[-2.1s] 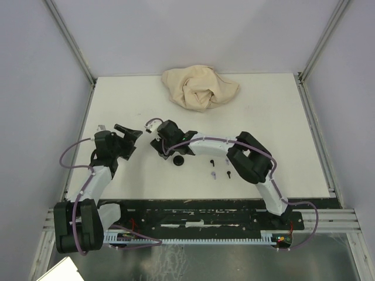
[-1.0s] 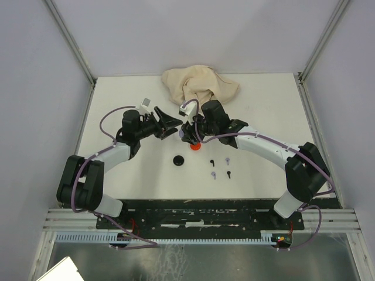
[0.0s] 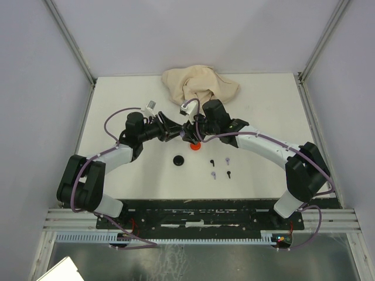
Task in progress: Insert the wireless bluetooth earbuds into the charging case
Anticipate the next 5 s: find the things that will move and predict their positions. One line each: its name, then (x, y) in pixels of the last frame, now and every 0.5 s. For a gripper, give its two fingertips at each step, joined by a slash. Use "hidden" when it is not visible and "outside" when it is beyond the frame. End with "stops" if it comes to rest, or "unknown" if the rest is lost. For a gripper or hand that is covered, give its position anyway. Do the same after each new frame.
purple charging case: (183, 134) (183, 134) (184, 133) (185, 128) (187, 126) (184, 125) (176, 120) stops
robot's left gripper: (182, 132)/(185, 128) (183, 131)/(185, 129) (183, 130)/(184, 129) (182, 125)/(184, 124) (184, 123)/(185, 121) (185, 123)/(186, 121) (174, 116)/(174, 114) (172, 118)/(172, 116) stops
robot's right gripper: (183, 138)/(188, 130) (183, 138)/(188, 130) (183, 139)/(191, 127) (192, 121)/(207, 110) (192, 129)/(207, 120) (192, 131)/(207, 122) (207, 154)/(221, 148) (212, 170)/(221, 166) (211, 175)/(218, 171) (210, 175)/(216, 172) (211, 173)/(213, 172)

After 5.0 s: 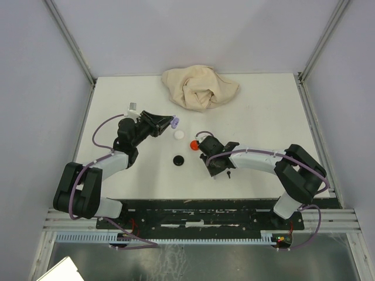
purple charging case: (175, 122) (176, 123) (182, 128) (186, 128) (186, 126) (186, 125) (186, 125) (188, 125) stops
robot's left gripper: (172, 119)/(172, 117) (172, 120)/(173, 117) (181, 127)/(182, 124) (185, 126)/(185, 123) (186, 123)/(186, 120) stops
robot's right gripper: (211, 174)/(214, 172) (206, 156)/(206, 156) (191, 114)/(191, 114) (188, 116)/(188, 116) (187, 120)/(187, 119) (187, 120)/(187, 120) (187, 122)/(187, 122) (184, 130)/(190, 123) (200, 108)/(210, 103) (218, 128)/(229, 124) (223, 156)/(233, 152)

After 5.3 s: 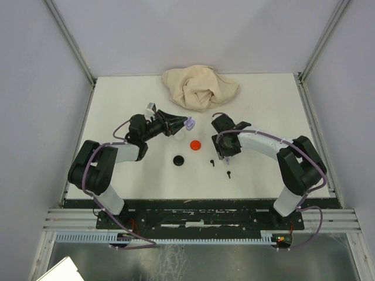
robot's right gripper: (221, 158)/(231, 155) (222, 159)/(230, 157) (223, 160)/(230, 158) (225, 159)/(229, 158) (222, 141)/(223, 141) (207, 102)/(209, 102) (196, 113)/(197, 112) (196, 118)/(197, 117) (195, 118)/(196, 117) (195, 120)/(196, 119) (194, 119)/(201, 111)

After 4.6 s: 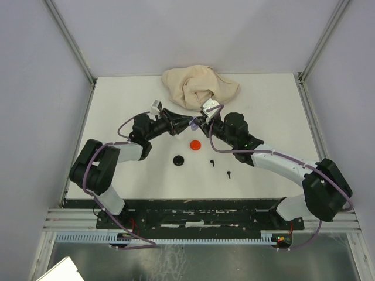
purple charging case: (194, 124) (195, 121) (186, 110) (188, 109) hidden (186, 117) (180, 122) (165, 137) (163, 144) (163, 148) (162, 148)
robot's left gripper: (193, 121)/(193, 118) (193, 119)/(192, 117) (184, 109)/(183, 106) (187, 109)/(186, 106) (188, 113)/(187, 110) (187, 117)/(186, 114) (174, 121)/(173, 118) (160, 137)/(161, 135) (158, 143)/(159, 141) (158, 146)/(159, 144) (157, 147)/(160, 143)
robot's right gripper: (195, 120)/(196, 119) (196, 114)/(207, 106) (206, 117)/(219, 109) (191, 129)/(203, 121) (188, 121)/(200, 113) (192, 120)/(204, 112) (208, 121)/(222, 113) (206, 130)/(221, 121) (191, 145)/(201, 136) (181, 151)/(190, 141) (178, 161)/(187, 151)

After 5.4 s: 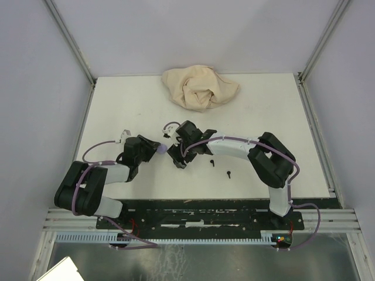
black charging case: (179, 160) (179, 160) (179, 160) (184, 143) (185, 141) (187, 141) (187, 141) stops
robot's left gripper: (154, 149)/(158, 143) (147, 149)/(152, 142) (146, 149)/(151, 141) (164, 140)/(168, 134) (177, 132)/(180, 128) (181, 135)/(184, 131) (183, 138)/(186, 135) (184, 140)/(187, 137) (185, 139)/(187, 137) stops
robot's right gripper: (177, 166)/(185, 156) (175, 167)/(182, 158) (177, 164)/(182, 156) (181, 145)/(187, 138) (185, 147)/(190, 139) (186, 147)/(191, 139) (187, 146)/(192, 138) (187, 146)/(192, 138) (187, 146)/(192, 138) (187, 146)/(192, 139) (192, 129)/(206, 117)

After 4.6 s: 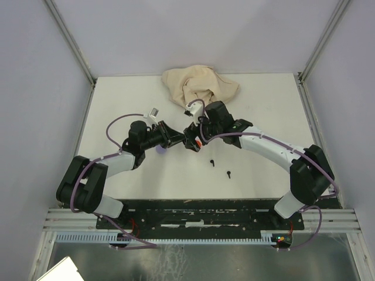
black charging case: (187, 140) (187, 137) (187, 134) (180, 129) (172, 125) (172, 126) (172, 126) (171, 126) (177, 128) (186, 131) (195, 128)
robot's left gripper: (185, 138)/(186, 136) (183, 133)/(184, 132) (185, 131)/(186, 130) (182, 126)/(183, 125) (167, 122)/(168, 120) (168, 123)/(168, 121) (167, 123)/(168, 121) (167, 124)/(167, 122) (166, 124)/(167, 122) (178, 128)/(179, 126) (191, 124)/(191, 122)
robot's right gripper: (186, 146)/(195, 134) (193, 128)/(208, 118) (193, 133)/(209, 123) (195, 136)/(211, 127) (211, 155)/(223, 149) (211, 162)/(219, 158) (209, 162)/(215, 159) (209, 162)/(214, 160) (211, 161)/(212, 160) (203, 124)/(204, 124) (199, 118)/(200, 118)

